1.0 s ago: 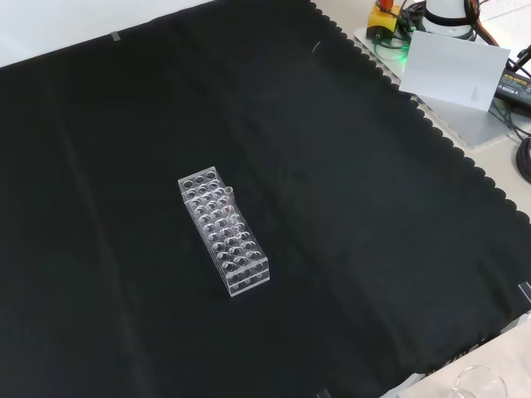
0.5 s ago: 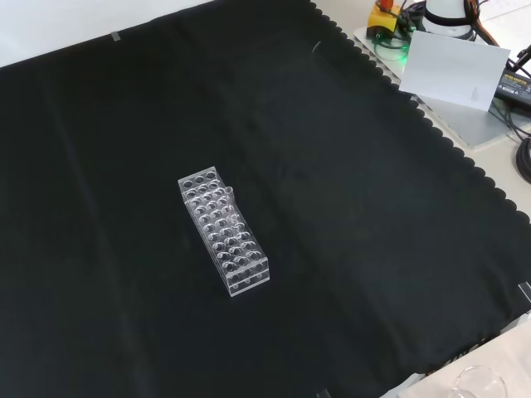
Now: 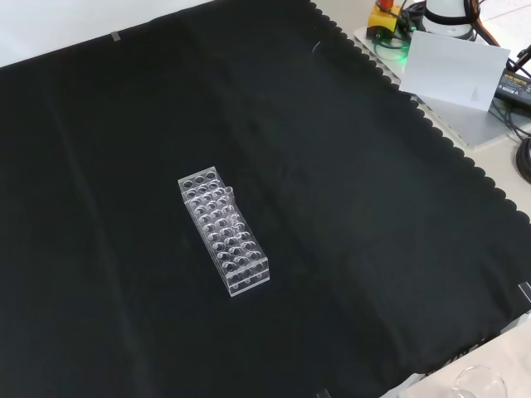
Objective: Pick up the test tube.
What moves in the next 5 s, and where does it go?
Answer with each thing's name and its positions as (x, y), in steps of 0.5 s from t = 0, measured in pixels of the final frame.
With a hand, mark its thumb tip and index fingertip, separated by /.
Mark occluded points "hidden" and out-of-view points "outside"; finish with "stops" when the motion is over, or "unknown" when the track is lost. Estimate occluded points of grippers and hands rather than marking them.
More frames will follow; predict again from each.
white five-fingered robot hand: outside outside outside (275, 23)/(198, 18) (270, 48)/(193, 48) (269, 81)/(193, 88) (269, 111)/(198, 123) (269, 142)/(202, 160) (270, 171)/(208, 193) (263, 185)/(206, 208) (248, 184)/(199, 203)

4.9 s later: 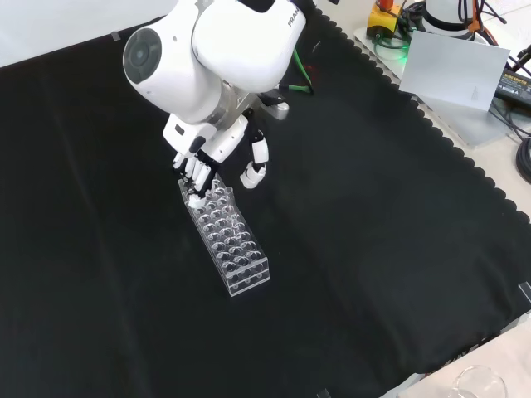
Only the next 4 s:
clear glass test tube: (231, 214) (231, 214) (233, 214) (234, 213) (232, 215) (236, 217) (234, 213) (231, 201) (230, 194)
white five-fingered robot hand: (247, 183)/(197, 204) (251, 185)/(208, 200) (251, 189)/(217, 200) (251, 194)/(225, 201) (243, 199)/(221, 203) (242, 199)/(228, 203) (239, 194)/(226, 200) (236, 182)/(222, 187) (235, 174)/(220, 179)

